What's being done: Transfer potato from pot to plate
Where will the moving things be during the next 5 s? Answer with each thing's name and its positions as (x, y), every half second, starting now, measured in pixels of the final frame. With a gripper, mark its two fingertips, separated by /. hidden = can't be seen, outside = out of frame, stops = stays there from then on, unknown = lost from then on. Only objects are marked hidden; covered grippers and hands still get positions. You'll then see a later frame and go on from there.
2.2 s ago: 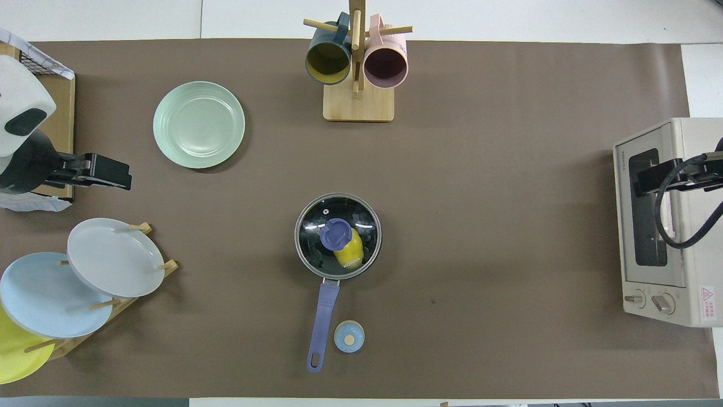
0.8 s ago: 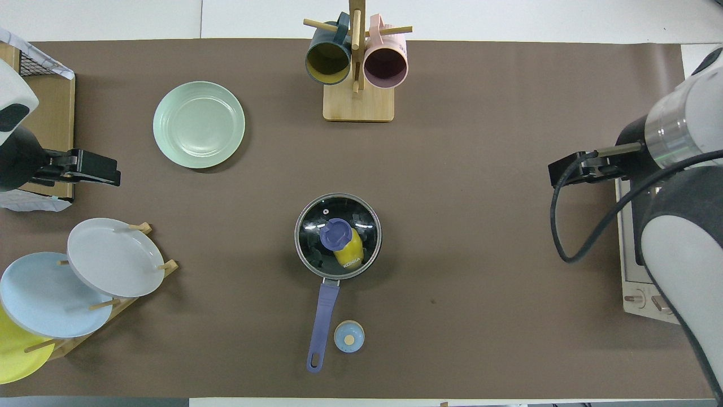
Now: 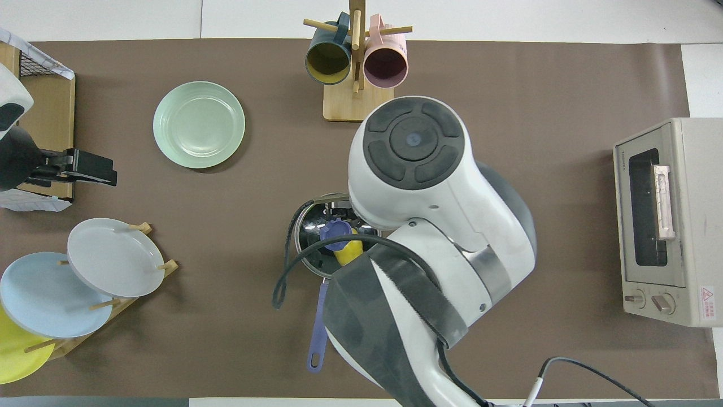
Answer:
glass lid with blue knob: (338, 235) (338, 235) hidden hidden hidden hidden hidden hidden (398, 185) (477, 150) (524, 149)
robot's left gripper: (109, 177)/(46, 178) (109, 177)/(47, 178) (111, 177)/(49, 178) (115, 177)/(52, 178) (118, 184)/(57, 184) (121, 192)/(60, 193) (121, 192)/(60, 193) (122, 192)/(61, 193) (169, 198)/(108, 200) (290, 214)/(236, 219) (345, 219)/(300, 226)
robot's right gripper: (406, 211)/(352, 214) (374, 221)/(324, 225) (365, 227)/(317, 233) (357, 232)/(312, 237) (359, 233)/(314, 238) (357, 232)/(320, 236) (354, 232)/(323, 235) (356, 224)/(323, 228) (421, 173)/(388, 180) (508, 138)/(476, 148) (551, 137)/(524, 149)

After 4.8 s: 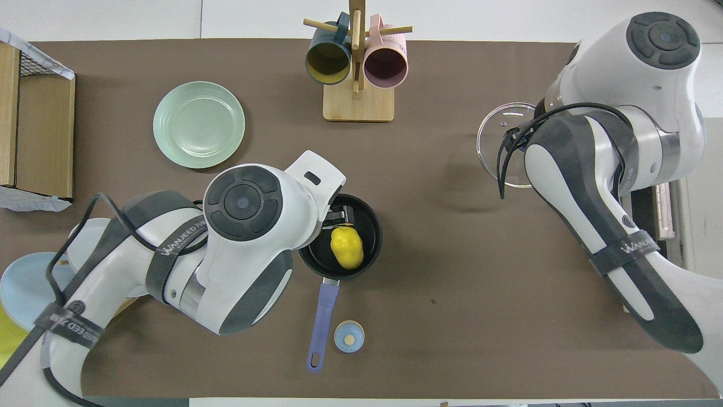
glass lid with blue knob: (517, 145) (533, 156) (531, 166) stops
yellow potato: (347, 246) (347, 246) (347, 246) (347, 246) (347, 246) (347, 246) (344, 244) (316, 223) (250, 180) (192, 144) (193, 121)
robot's left gripper: (336, 218)/(288, 225) (345, 219)/(302, 228) (358, 227)/(316, 237) (363, 235)/(323, 244) (364, 235)/(324, 244) (360, 237)/(333, 243) (358, 235)/(332, 242) (331, 208)/(301, 218) (243, 157)/(212, 165) (200, 129)/(171, 134) (201, 111)/(175, 114)
robot's right gripper: (541, 134)/(511, 145) (553, 145)/(527, 156) (550, 155)/(522, 167) (574, 142)/(534, 159) (638, 151)/(584, 167) (669, 184)/(605, 191) (672, 188)/(609, 194) (673, 189)/(611, 194) (689, 181)/(627, 182) (704, 181)/(643, 178) (705, 185)/(643, 183)

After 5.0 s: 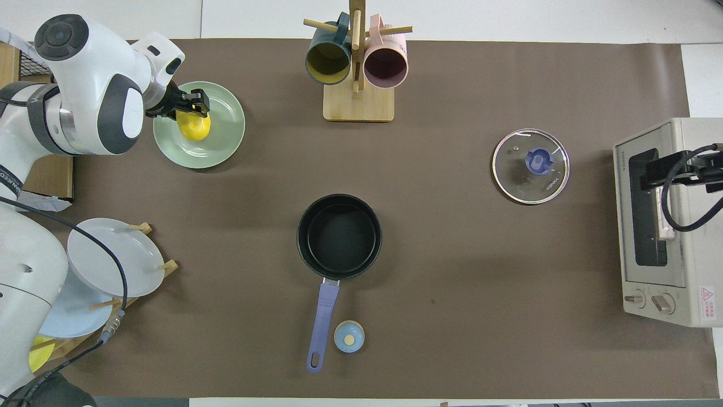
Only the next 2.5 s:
robot's left gripper: (201, 111)/(175, 114) (205, 110)/(171, 113) (173, 96)/(128, 102) (110, 118)/(51, 125) (96, 181)/(33, 187) (98, 185)/(35, 191)

